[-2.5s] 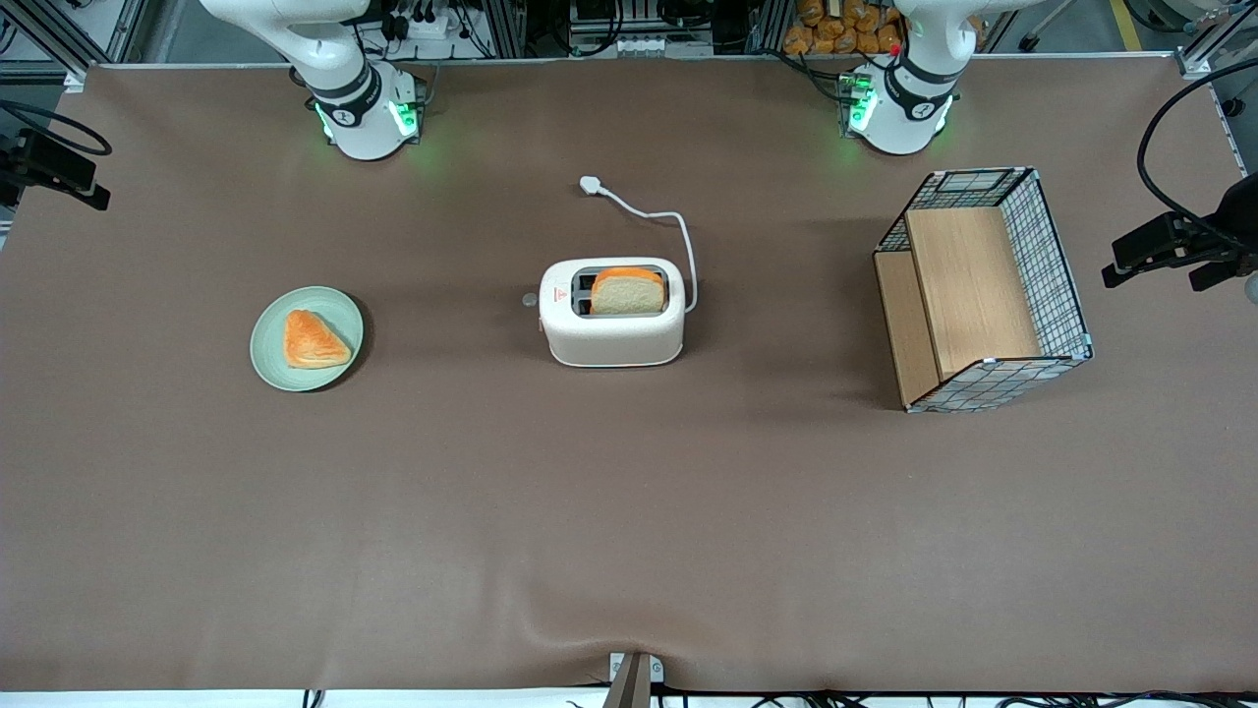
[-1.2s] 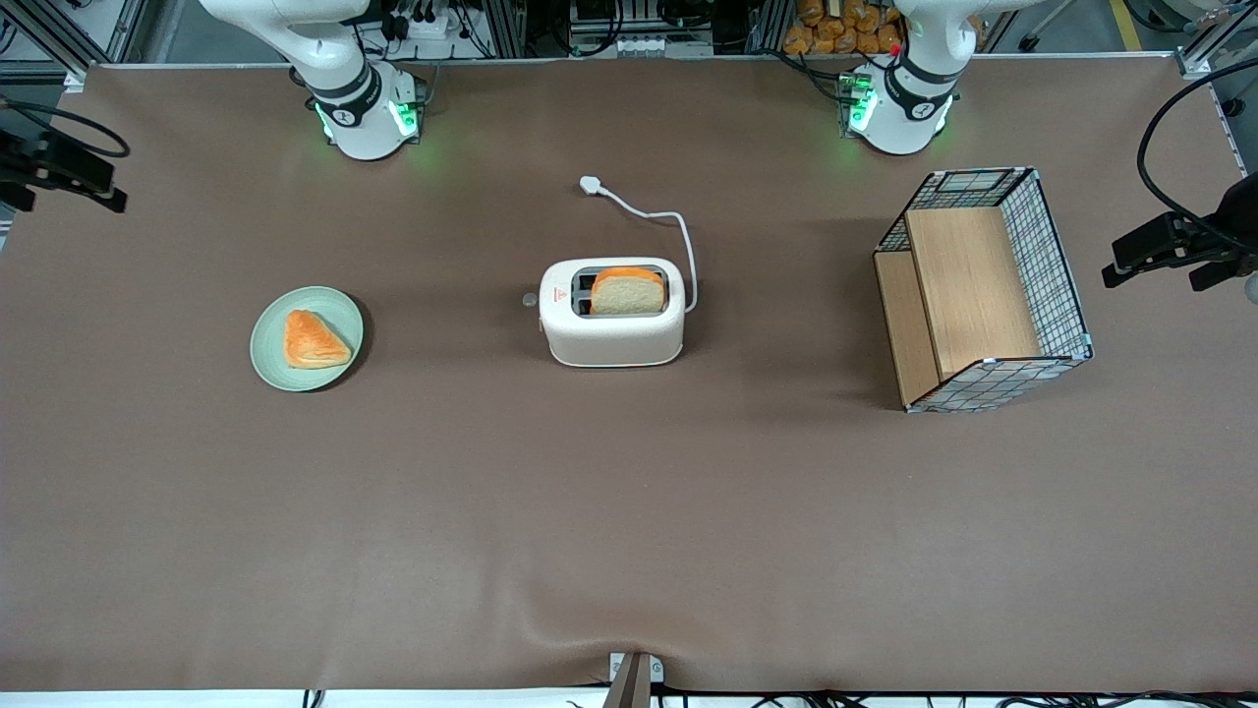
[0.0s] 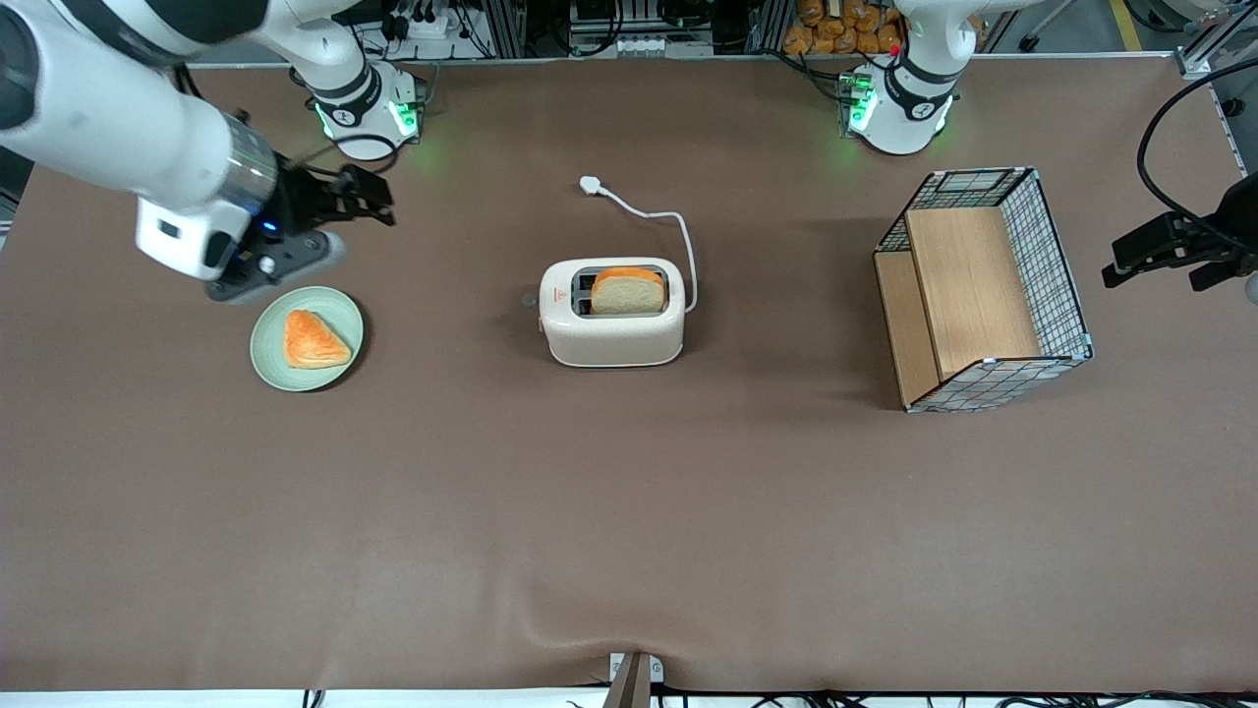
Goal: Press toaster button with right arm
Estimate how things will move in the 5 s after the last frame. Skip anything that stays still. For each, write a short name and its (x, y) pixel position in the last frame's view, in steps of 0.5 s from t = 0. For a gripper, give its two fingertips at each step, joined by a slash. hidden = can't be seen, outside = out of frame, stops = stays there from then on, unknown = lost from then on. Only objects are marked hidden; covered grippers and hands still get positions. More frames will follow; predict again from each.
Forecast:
gripper: (323, 248)/(390, 218) (382, 255)/(443, 223) (435, 259)/(474, 239) (473, 254)/(474, 254) (499, 256)/(499, 256) (507, 275)/(507, 274) (532, 287)/(533, 287) (534, 295)/(535, 295) (528, 302)/(528, 302) (532, 312)/(532, 311) (533, 316)/(534, 316)

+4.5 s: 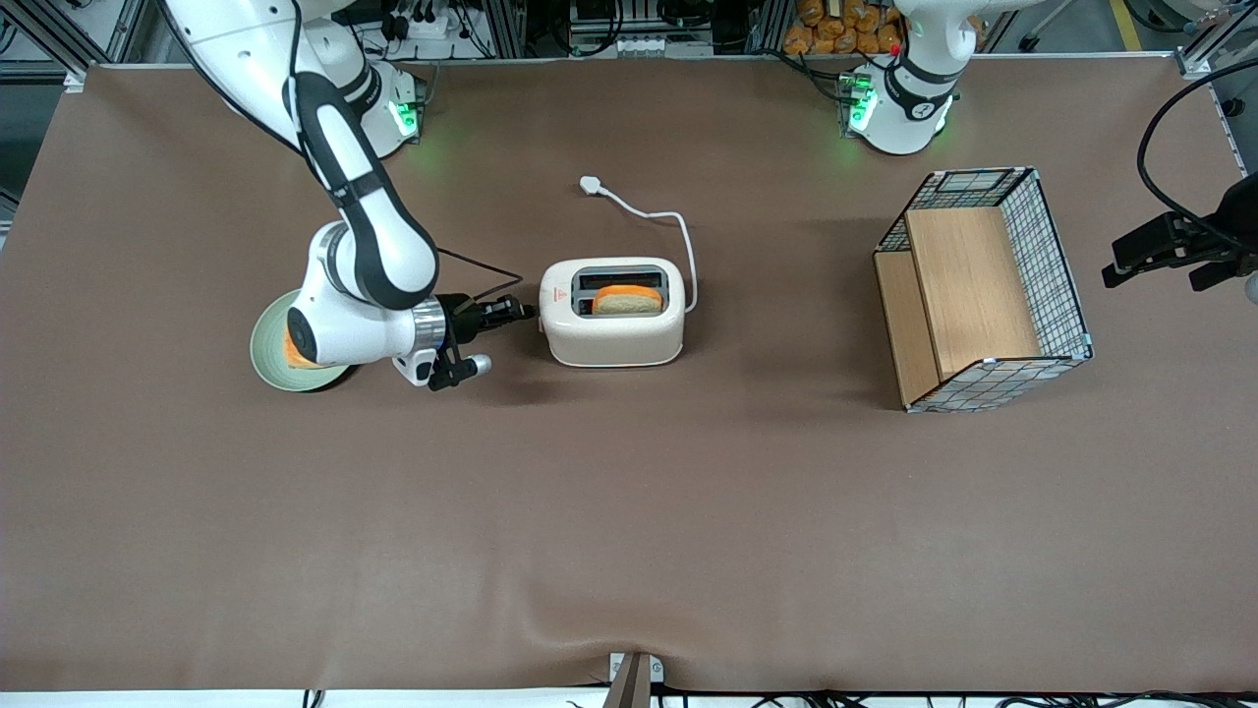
gripper: (532, 311)/(532, 311) (533, 316)/(534, 316) (533, 317)/(533, 317) (513, 331)/(514, 330) (473, 357)/(494, 341) (400, 381)/(431, 356) (345, 355)/(381, 335) (290, 322)/(337, 315) (247, 302)/(299, 299) (189, 293)/(247, 290) (133, 275)/(199, 280)

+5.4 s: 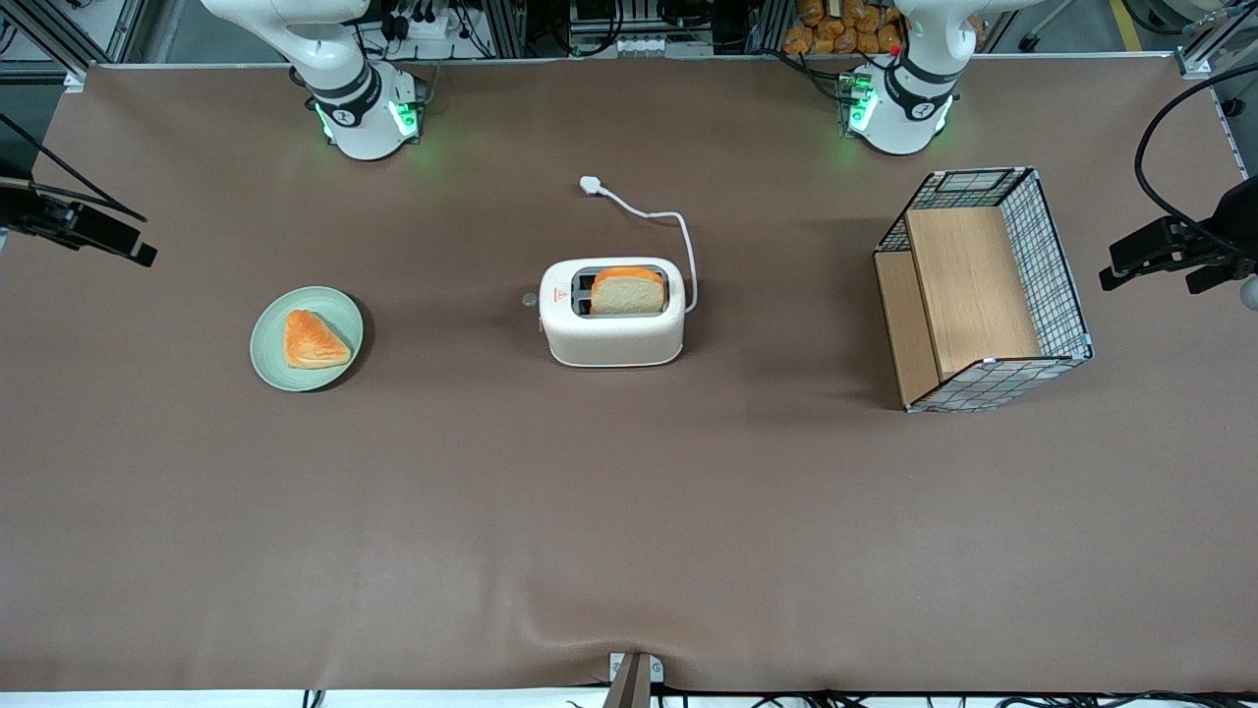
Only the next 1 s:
gripper: (87, 244)/(153, 259) (69, 230)/(136, 247) (48, 229)/(126, 237)

